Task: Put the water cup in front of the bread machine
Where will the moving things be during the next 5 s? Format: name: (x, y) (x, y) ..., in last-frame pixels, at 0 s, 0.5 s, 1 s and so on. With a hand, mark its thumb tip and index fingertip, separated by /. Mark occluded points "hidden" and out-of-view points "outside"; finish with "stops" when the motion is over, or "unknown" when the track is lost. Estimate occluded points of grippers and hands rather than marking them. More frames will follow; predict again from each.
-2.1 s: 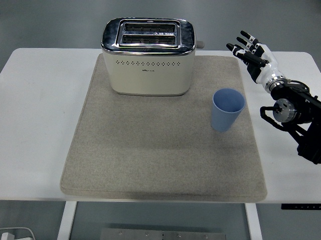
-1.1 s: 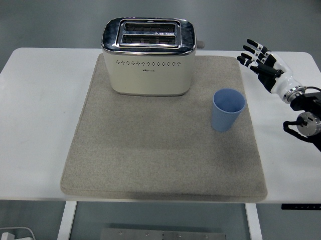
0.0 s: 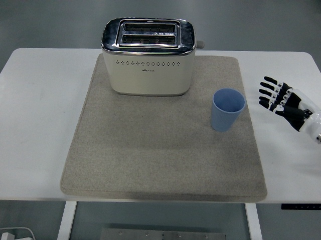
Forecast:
blue cup: (227, 109) (227, 109) (227, 109) (227, 109) (227, 109) (226, 109) (223, 108) (216, 103) (202, 97) (178, 96) (160, 95)
black-and-white robot hand: (259, 102)/(264, 78) (259, 115)/(264, 88) (243, 124)/(249, 95) (234, 121)/(241, 92) (222, 120)/(232, 90) (215, 118)/(224, 88) (211, 114)/(218, 85) (204, 108)/(210, 80) (191, 102)/(195, 74) (166, 101)/(170, 72) (149, 100)/(152, 72)

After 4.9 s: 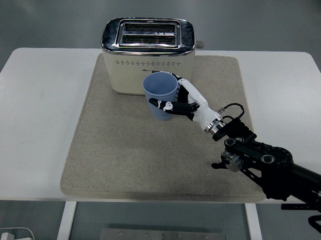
blue cup: (160, 95) (159, 94) (163, 98) (166, 99) (167, 100) (165, 99) (165, 98) (165, 99) (167, 100) (169, 99) (172, 99)
black-and-white robot hand: (149, 101)/(152, 71) (148, 100)/(152, 72) (151, 102)/(156, 76) (153, 103)/(159, 77) (154, 104)/(161, 77) (153, 104)/(161, 74) (153, 104)/(161, 74) (154, 106)/(163, 75) (158, 109)/(167, 78) (170, 109)/(178, 78) (181, 106)/(189, 77)

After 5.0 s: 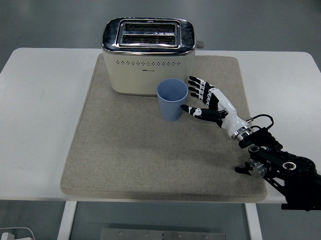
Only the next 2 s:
black-and-white robot hand: (181, 106)/(189, 77) (201, 93)/(210, 68) (214, 71)/(225, 54) (218, 56)/(229, 43) (213, 52)/(225, 39)

